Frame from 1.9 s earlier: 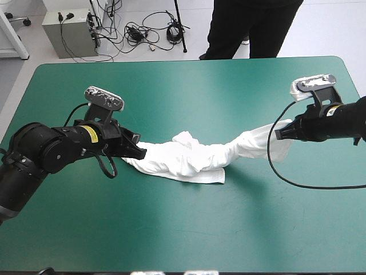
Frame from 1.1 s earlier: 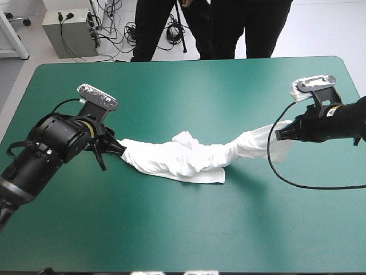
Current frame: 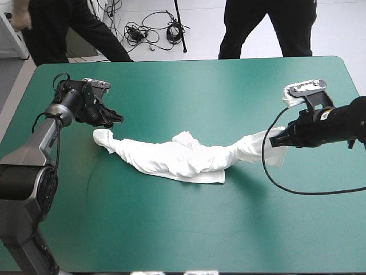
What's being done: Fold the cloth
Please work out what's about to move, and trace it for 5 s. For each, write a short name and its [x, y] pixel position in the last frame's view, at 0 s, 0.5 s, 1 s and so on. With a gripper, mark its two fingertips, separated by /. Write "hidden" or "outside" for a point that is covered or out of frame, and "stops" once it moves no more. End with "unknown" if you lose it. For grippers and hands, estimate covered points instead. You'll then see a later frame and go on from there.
white cloth: [193, 157] [192, 157] [192, 157] [191, 156] [179, 149] [168, 141] [172, 149] [180, 158] [184, 163] stops
left gripper: [97, 117]/[113, 119] [96, 128]/[110, 132] [104, 138]/[107, 139] [105, 125]/[108, 126] [73, 91]/[77, 95] [40, 56]/[46, 63] [66, 73]/[71, 78] [103, 98]/[106, 101] [124, 112]/[129, 113] [116, 109]/[130, 113] [111, 116]/[128, 122]
right gripper: [283, 133]/[286, 131] [277, 136]/[280, 133] [276, 136]/[279, 133] [276, 134]/[279, 131] [300, 102]/[305, 97] [325, 71]/[330, 64] [311, 83]/[316, 78] [291, 102]/[295, 100] [277, 113]/[282, 112] [275, 112]/[290, 109] [288, 108]/[305, 105]

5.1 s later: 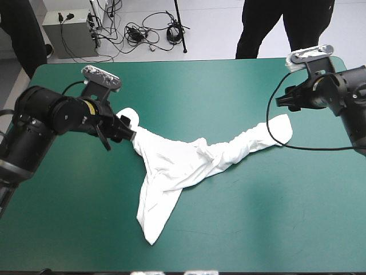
white cloth: [184, 163] [184, 163] [184, 163] [184, 163] [184, 163] [184, 163] [183, 162] [187, 143] [169, 102] [163, 133] [190, 156]
left gripper: [110, 117]/[128, 124] [118, 181]/[134, 187] [128, 192]/[143, 201] [137, 199]/[144, 203] [140, 200]/[143, 202] [141, 200]/[144, 202] [142, 196]/[146, 198] [126, 140]/[130, 142] [63, 58]/[69, 65] [32, 62]/[39, 70] [102, 108]/[107, 113]
right gripper: [290, 107]/[308, 105] [312, 94]/[331, 92] [311, 94]/[331, 92] [305, 106]/[323, 106] [296, 125]/[312, 124] [286, 135]/[301, 135] [282, 137]/[289, 137] [295, 99]/[299, 97] [341, 33]/[346, 27] outside [325, 111]/[331, 106]

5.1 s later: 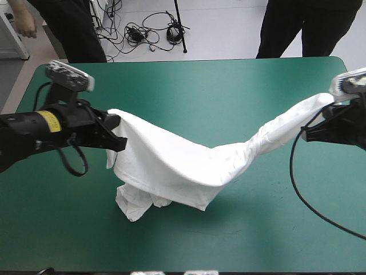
white cloth: [195, 159] [187, 153] [186, 152] [187, 152] [188, 152] [188, 152] [188, 152] [188, 152] [188, 152] [188, 152] [192, 150]
left gripper: [116, 116]/[120, 120] [133, 108]/[137, 110] [130, 107]/[139, 109] [123, 106]/[137, 109] [117, 123]/[135, 127] [113, 161]/[131, 167] [117, 185]/[129, 190] [127, 188]/[132, 191] [130, 188]/[133, 190] [130, 189]/[134, 191] [129, 176]/[133, 178]
right gripper: [325, 111]/[331, 106] [295, 116]/[299, 114] [293, 114]/[301, 113] [296, 111]/[310, 109] [300, 109]/[318, 107] [306, 110]/[324, 109] [306, 113]/[325, 112] [301, 128]/[318, 127] [293, 132]/[309, 133] [289, 133]/[300, 135] [294, 126]/[298, 125]

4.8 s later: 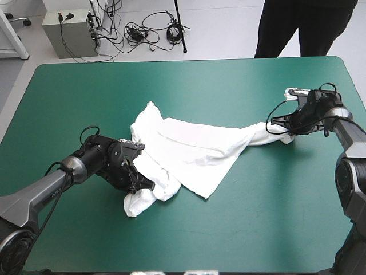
white cloth: [188, 152] [201, 146] [180, 130] [171, 127] [183, 144] [194, 160] [197, 159] [199, 159] stops
left gripper: [131, 190]/[134, 192] [126, 151]/[129, 152] [55, 88]/[60, 96] [28, 59]/[34, 69] [74, 83]/[79, 89] [120, 107]/[123, 110] [131, 109]/[134, 111] [137, 113]/[143, 115] [123, 129]/[139, 134] [116, 184]/[135, 188] [118, 194]/[134, 199]
right gripper: [289, 133]/[293, 133] [303, 112]/[307, 111] outside outside outside [311, 127]/[315, 124] [298, 123]/[302, 122] [289, 120]/[295, 119] [304, 118]/[319, 117] [311, 132]/[329, 131] [310, 133]/[328, 132]

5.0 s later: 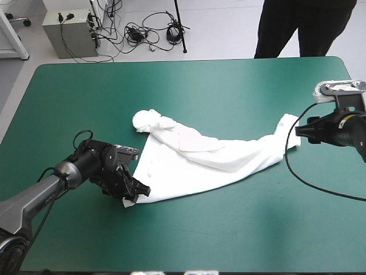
white cloth: [200, 159] [200, 159] [200, 159] [200, 158] [211, 144] [221, 129] [221, 111] [190, 116] [189, 131] [195, 147] [200, 160]
left gripper: [118, 194]/[134, 199] [122, 196]/[134, 200] [127, 198]/[135, 201] [131, 199]/[135, 200] [127, 172]/[131, 174] [123, 145]/[126, 147] [81, 81]/[85, 86] outside outside outside [151, 115]/[156, 116]
right gripper: [310, 133]/[328, 132] [302, 138]/[316, 138] [295, 143]/[303, 143] [287, 147]/[291, 147] [294, 120]/[298, 120] [300, 94]/[304, 93] [342, 29]/[348, 23] outside outside outside [284, 120]/[290, 120]

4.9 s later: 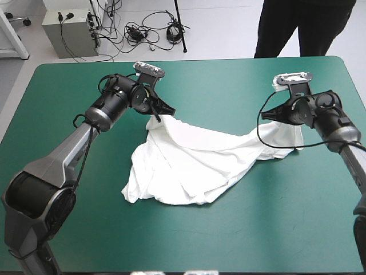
white cloth: [200, 160] [200, 159] [201, 159] [201, 159] [201, 159] [201, 159] [201, 159] [201, 159] [199, 157] [181, 143] [164, 128]
left gripper: [153, 115]/[157, 116] [144, 115]/[154, 116] [136, 116]/[151, 117] [130, 133]/[147, 135] [126, 160]/[141, 163] [122, 187]/[136, 192] [125, 192]/[135, 196] [129, 193]/[135, 196] [132, 194]/[136, 195] outside outside
right gripper: [282, 122]/[286, 121] [293, 114]/[303, 114] [305, 107]/[320, 106] [310, 111]/[328, 110] [312, 123]/[329, 122] [313, 135]/[331, 134] [308, 137]/[321, 137] [301, 139]/[309, 138] [295, 140]/[299, 140] outside outside

